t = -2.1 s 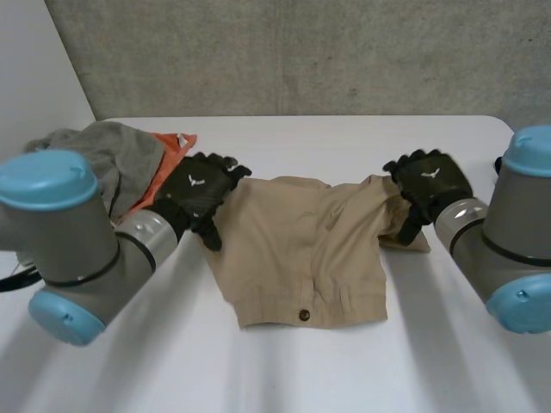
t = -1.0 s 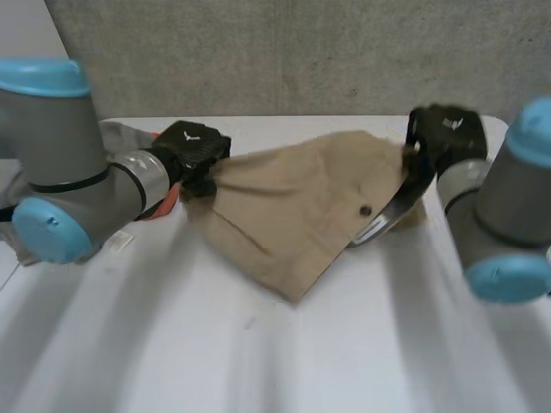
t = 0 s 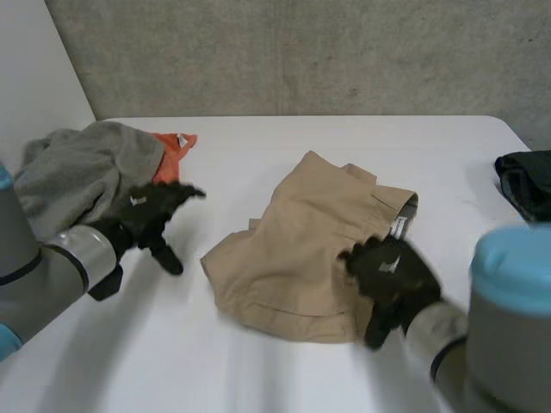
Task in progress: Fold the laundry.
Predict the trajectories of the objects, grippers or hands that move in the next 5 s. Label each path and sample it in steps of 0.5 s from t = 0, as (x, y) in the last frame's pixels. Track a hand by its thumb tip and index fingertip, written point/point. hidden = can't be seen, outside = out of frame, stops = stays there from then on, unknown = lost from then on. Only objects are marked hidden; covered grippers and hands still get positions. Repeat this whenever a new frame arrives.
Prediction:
khaki shorts: (311, 256) (310, 241) (305, 208) (290, 155) (292, 146) (307, 252) (310, 276) (305, 247) (305, 229) (305, 227) (305, 286)
left gloved robot hand: (176, 270)/(204, 194) (183, 264)/(206, 213) (176, 192)/(186, 166) (158, 108)/(169, 84) (172, 174)/(184, 147) (184, 332)/(211, 297) (169, 316)/(200, 279) (181, 237)/(199, 209) (185, 267)/(201, 239) (187, 294)/(205, 259) (179, 303)/(217, 234)
right gloved robot hand: (372, 344)/(339, 256) (385, 298)/(361, 244) (423, 195)/(410, 167) (426, 98)/(415, 72) (418, 142)/(408, 115) (440, 287)/(414, 260) (464, 276)/(433, 253) (442, 225)/(422, 200) (431, 250)/(411, 222) (427, 279)/(405, 250) (450, 330)/(426, 306)

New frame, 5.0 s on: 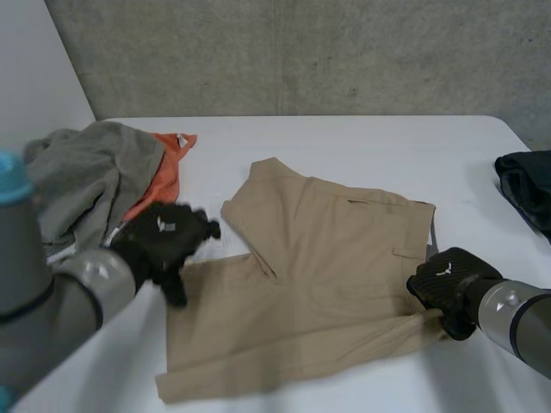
khaki shorts: (305, 286) (305, 288) (307, 284) (308, 281) (308, 281) (306, 276) (303, 275) (302, 276) (301, 276) (299, 276) (299, 272)
left gloved robot hand: (179, 303)/(217, 234) (238, 239)/(257, 214) (266, 229)/(299, 185) (281, 222)/(322, 165) (246, 229)/(273, 185) (216, 220)/(235, 193) (210, 213)/(232, 168) (207, 242)/(232, 198) (199, 259)/(226, 220) (189, 255)/(223, 206) (186, 358)/(221, 296)
right gloved robot hand: (450, 330)/(426, 306) (437, 332)/(413, 306) (441, 330)/(418, 302) (444, 328)/(422, 300) (442, 330)/(420, 301) (442, 330)/(419, 302) (443, 329)/(421, 301) (443, 330)/(420, 301) (442, 331)/(419, 303) (442, 332)/(419, 304) (436, 309)/(419, 280)

